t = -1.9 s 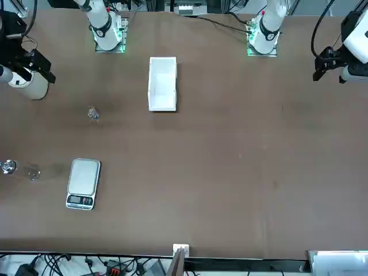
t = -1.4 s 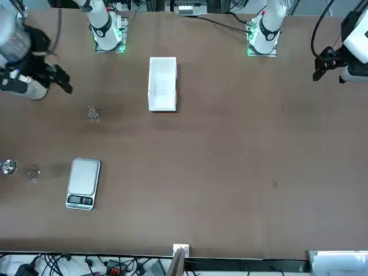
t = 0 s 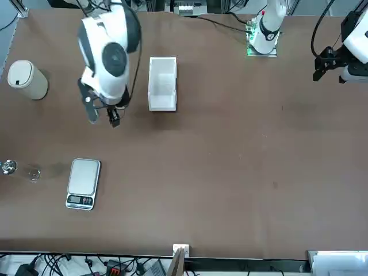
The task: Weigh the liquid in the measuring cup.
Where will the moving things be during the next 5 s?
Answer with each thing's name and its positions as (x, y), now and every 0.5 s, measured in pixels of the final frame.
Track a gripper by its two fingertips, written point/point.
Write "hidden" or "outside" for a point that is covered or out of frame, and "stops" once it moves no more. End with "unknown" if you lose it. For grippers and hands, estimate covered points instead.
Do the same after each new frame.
left gripper: (114, 126)/(112, 113) (119, 129)/(117, 114) (119, 132)/(118, 116) (113, 132)/(113, 116) (107, 131)/(108, 114) (102, 129)/(105, 112) (98, 127)/(101, 110) (92, 124)/(97, 107) (89, 122)/(94, 105) stops

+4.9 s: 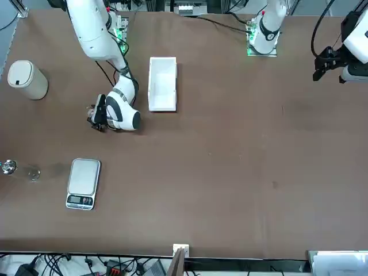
small clear glass measuring cup: (92, 113) (90, 115) (88, 121) (84, 140) (80, 158) (78, 175) (80, 178) stops
left gripper: (87, 120)/(93, 106) (86, 122)/(91, 109) (84, 129)/(88, 115) (82, 148)/(83, 133) (79, 167)/(78, 152) (78, 184)/(74, 168) (79, 187)/(75, 171) (81, 189)/(76, 170) (90, 181)/(81, 162) (102, 171)/(87, 153) (114, 160)/(94, 144)

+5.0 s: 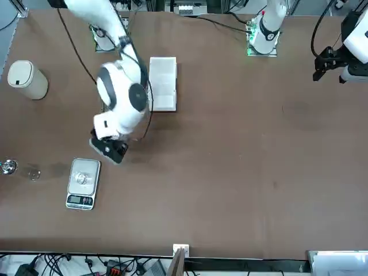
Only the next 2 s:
left gripper: (114, 160)/(94, 144) (93, 140)/(71, 131) (72, 120)/(48, 118) (60, 104)/(35, 105) (49, 90)/(24, 91)

